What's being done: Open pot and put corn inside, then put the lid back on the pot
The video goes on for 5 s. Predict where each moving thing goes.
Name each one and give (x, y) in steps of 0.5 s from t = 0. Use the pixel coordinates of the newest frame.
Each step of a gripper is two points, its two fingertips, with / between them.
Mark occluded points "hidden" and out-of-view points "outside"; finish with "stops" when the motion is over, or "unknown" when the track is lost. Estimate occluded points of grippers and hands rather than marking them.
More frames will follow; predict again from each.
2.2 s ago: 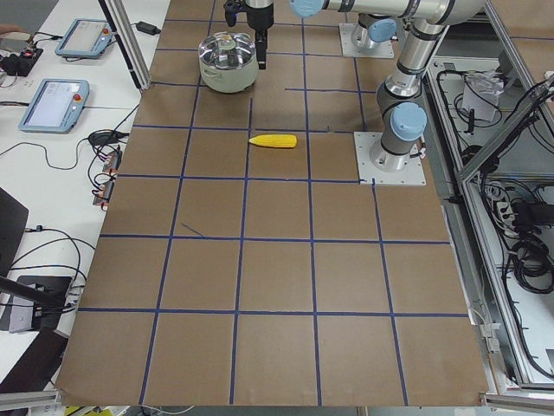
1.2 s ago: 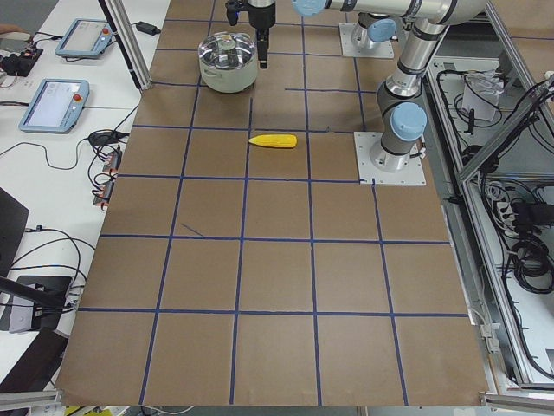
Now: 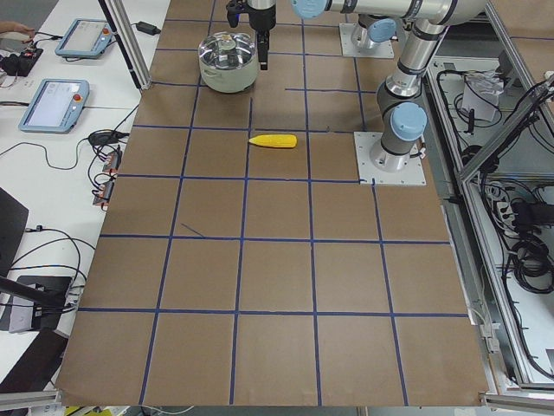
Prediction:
robot's right gripper: outside outside outside outside (226, 19)/(228, 6) (222, 35)/(227, 22) (225, 43)/(230, 29) (225, 46)/(229, 33) (224, 46)/(229, 34) stops

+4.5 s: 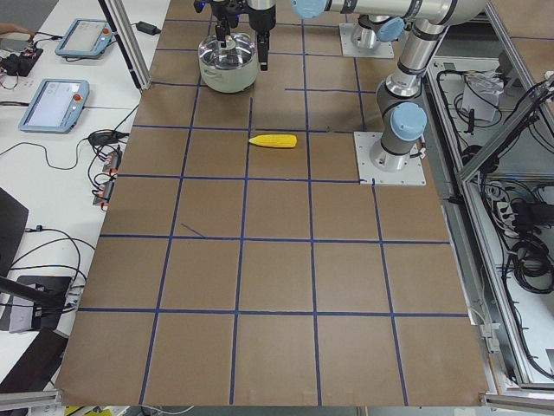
glass pot lid: (227, 49) (227, 49) (227, 48) (227, 36) (232, 23) (239, 10) (246, 0) (252, 0) (256, 0) hidden hidden
yellow corn cob: (274, 140) (274, 140) (274, 140) (274, 140) (274, 140) (274, 140) (272, 139) (268, 134) (258, 119) (237, 80) (220, 50)
robot's left gripper: (265, 71)/(265, 53) (265, 71)/(265, 53) (265, 71)/(265, 53) (265, 72)/(266, 54) (270, 103)/(271, 85) (277, 140)/(277, 123) (279, 150)/(280, 134) (277, 145)/(278, 137) (263, 127)/(264, 120) (239, 85)/(240, 77) (225, 55)/(225, 50)
robot's right gripper: (225, 48)/(229, 36) (225, 48)/(228, 38) (226, 46)/(228, 39) (226, 34)/(229, 27) (227, 1)/outside outside outside outside outside outside outside

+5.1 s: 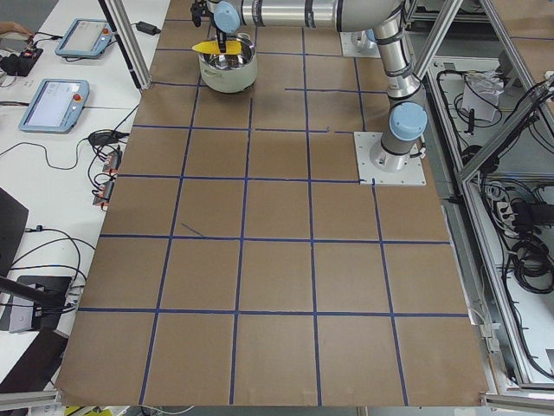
yellow corn cob: (218, 48) (221, 52) (223, 57) (225, 60) (226, 62) stops
robot's left gripper: (224, 53)/(223, 49) (222, 56)/(222, 51) (225, 61)/(225, 54) (226, 59)/(225, 43) (224, 59)/(225, 43) (234, 71)/(236, 55) (256, 71)/(256, 54) (260, 69)/(259, 52) stops
robot's right gripper: outside outside outside outside outside outside (227, 17)/(228, 10) (220, 33)/(221, 26) (221, 37)/(222, 30) (222, 41)/(224, 33) (223, 43)/(224, 36)

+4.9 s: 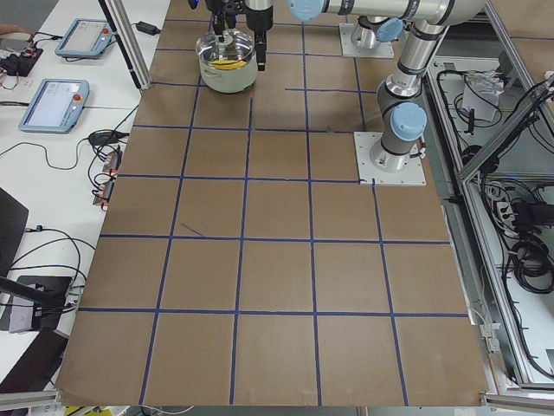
robot's right gripper: (223, 42)/(224, 35) (223, 44)/(224, 37) (225, 42)/(226, 35) (226, 42)/(227, 35) (226, 44)/(228, 37) (227, 45)/(228, 37) (226, 45)/(227, 38) (225, 45)/(227, 35) (222, 34)/(225, 22) (223, 1)/outside outside

